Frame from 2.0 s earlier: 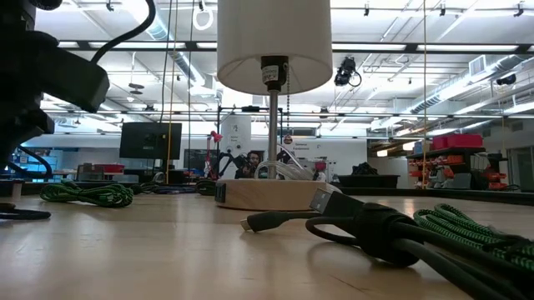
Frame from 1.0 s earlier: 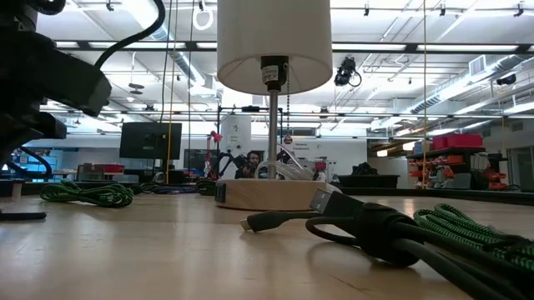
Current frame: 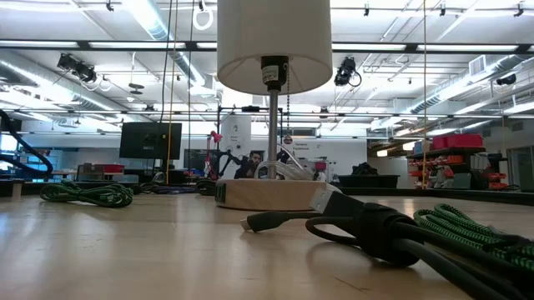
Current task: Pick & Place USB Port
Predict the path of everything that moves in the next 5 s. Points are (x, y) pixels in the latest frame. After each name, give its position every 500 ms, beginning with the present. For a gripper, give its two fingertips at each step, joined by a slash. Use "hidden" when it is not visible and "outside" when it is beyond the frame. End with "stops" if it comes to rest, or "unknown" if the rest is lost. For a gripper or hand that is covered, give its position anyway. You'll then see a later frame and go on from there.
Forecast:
green braided cable bundle: (87, 194) (87, 194) (87, 194) (87, 194) (87, 194) (87, 194) (87, 194) (87, 194) (87, 194) (79, 189) (77, 81)
robot's left gripper: outside outside outside outside (70, 57)/(64, 59) (85, 128)/(80, 129) (92, 164)/(87, 165) (98, 165)/(84, 165) (104, 186)/(79, 192) (90, 205)/(85, 207) (119, 69)/(117, 68)

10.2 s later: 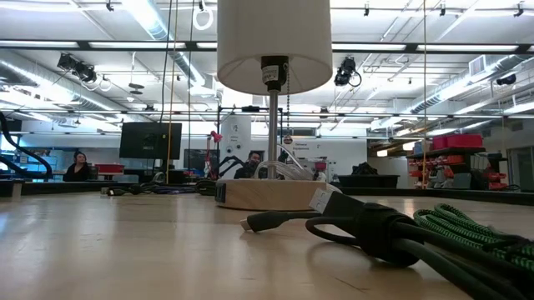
robot's right gripper: outside outside outside outside outside outside (526, 63)/(526, 64) outside outside outside outside

